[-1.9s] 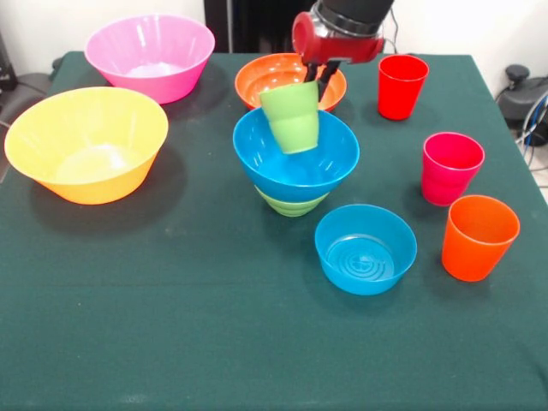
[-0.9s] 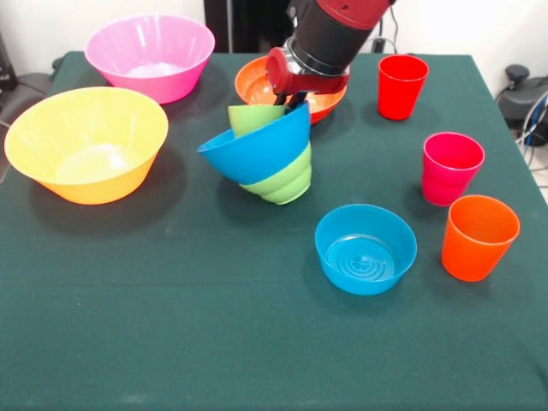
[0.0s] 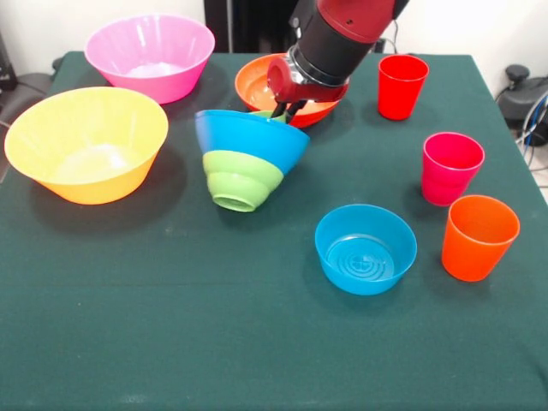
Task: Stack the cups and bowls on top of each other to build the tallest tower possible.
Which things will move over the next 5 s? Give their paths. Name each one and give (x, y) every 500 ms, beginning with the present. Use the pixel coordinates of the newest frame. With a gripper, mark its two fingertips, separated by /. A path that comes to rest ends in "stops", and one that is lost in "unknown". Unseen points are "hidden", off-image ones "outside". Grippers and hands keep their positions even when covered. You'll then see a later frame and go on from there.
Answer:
green cup: (259, 140) (261, 140) (261, 141) (259, 139) (256, 134) (245, 129) (227, 132) (217, 132) (213, 129) (206, 129) (197, 131)
deep blue bowl: (249, 146) (248, 146) (250, 146) (248, 145) (242, 144) (233, 143) (232, 149) (229, 155) (232, 159) (232, 163) (225, 162)
small green bowl: (241, 179) (238, 178) (238, 178) (235, 178) (231, 177) (225, 176) (221, 180) (218, 184) (218, 189) (217, 194) (212, 194)
gripper: (278, 130)/(278, 130) (281, 130)/(281, 130) (281, 133)/(281, 133) (279, 132)/(279, 132) (273, 124)/(273, 124) (263, 117)/(263, 117) (246, 123)/(246, 123) (236, 124)/(236, 124) (232, 119)/(232, 119) (223, 121)/(223, 121) (217, 123)/(217, 123)

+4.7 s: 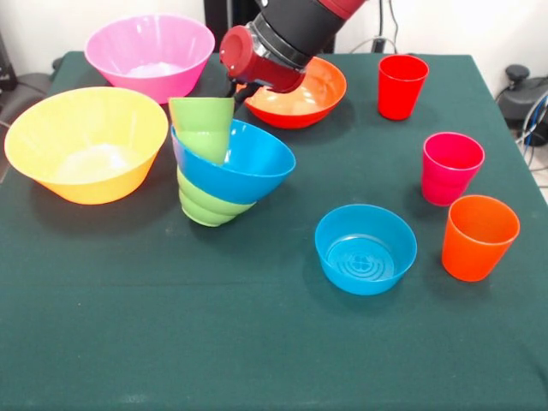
green cup: (202, 130) (192, 132) (178, 133) (176, 132) (175, 131) (171, 131) (164, 133) (170, 150) (185, 155) (197, 154) (203, 152)
deep blue bowl: (230, 164) (220, 160) (207, 158) (205, 159) (204, 160) (198, 165) (188, 173) stops
small green bowl: (216, 195) (209, 194) (203, 195) (201, 196) (201, 198) (198, 202) (194, 207) stops
gripper: (221, 121)/(221, 121) (212, 124)/(212, 124) (197, 124)/(197, 124) (197, 123)/(197, 123) (198, 124)/(198, 124) (192, 122)/(192, 122) (185, 123)/(185, 123) (193, 139)/(193, 139) (211, 147)/(211, 147) (222, 143)/(222, 143) (229, 142)/(229, 142)

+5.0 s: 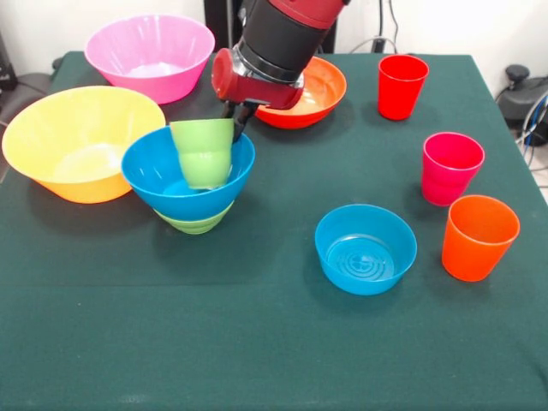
green cup: (203, 152) (205, 152) (198, 131) (190, 121) (188, 122) (183, 139) (194, 148) (208, 148) (212, 147) (216, 144) (213, 142)
deep blue bowl: (188, 173) (190, 172) (192, 171) (193, 170) (193, 172) (193, 170) (196, 169) (199, 163) (202, 162) (210, 164) (199, 166)
small green bowl: (193, 205) (194, 205) (196, 204) (197, 204) (199, 205) (198, 204) (197, 202) (196, 196) (197, 194) (201, 196) (196, 198)
gripper: (230, 143)/(230, 143) (229, 138)/(229, 138) (220, 112)/(220, 112) (213, 109)/(213, 109) (213, 116)/(213, 116) (209, 131)/(209, 131) (227, 139)/(227, 139) (240, 139)/(240, 139) (241, 136)/(241, 136) (245, 131)/(245, 131) (239, 128)/(239, 128)

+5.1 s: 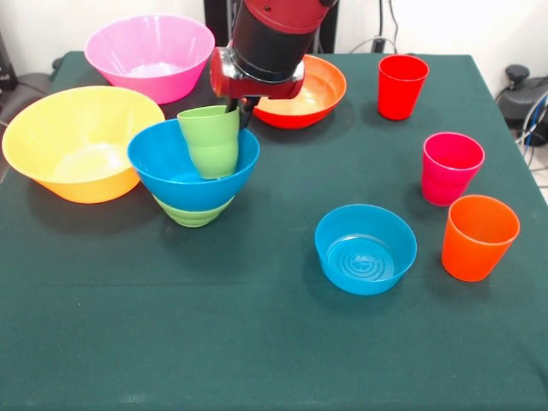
green cup: (211, 141) (206, 138) (205, 135) (199, 134) (197, 134) (193, 136) (191, 138) (192, 144) (196, 154) (201, 158) (201, 158)
gripper: (239, 128)/(239, 128) (233, 125)/(233, 125) (233, 121)/(233, 121) (227, 121)/(227, 121) (225, 121)/(225, 121) (221, 122)/(221, 122) (219, 126)/(219, 126) (219, 126)/(219, 126) (235, 127)/(205, 126) stops

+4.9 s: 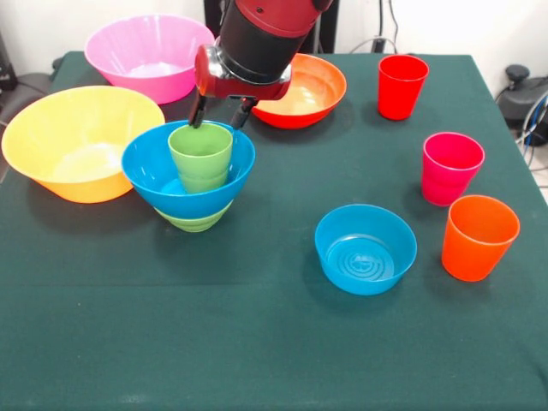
gripper: (235, 127)/(205, 126) (234, 125)/(203, 123) (236, 122)/(205, 120) (237, 117)/(204, 116) (244, 117)/(211, 116) (262, 117)/(230, 118) (296, 136)/(263, 141) (343, 180)/(310, 189) (394, 198)/(361, 211) (421, 192)/(386, 207) (432, 192)/(400, 207)

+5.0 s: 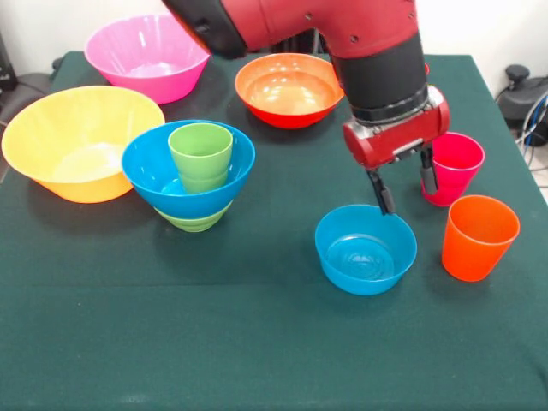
gripper: (435, 190)/(404, 205) (436, 179)/(408, 194) (403, 179)/(377, 192) (351, 176)/(327, 186) (325, 187)/(298, 194) (298, 178)/(270, 182) (289, 154)/(263, 157) (302, 134)/(276, 138) (303, 118)/(276, 122) (298, 106)/(271, 109) (292, 106)/(265, 109)

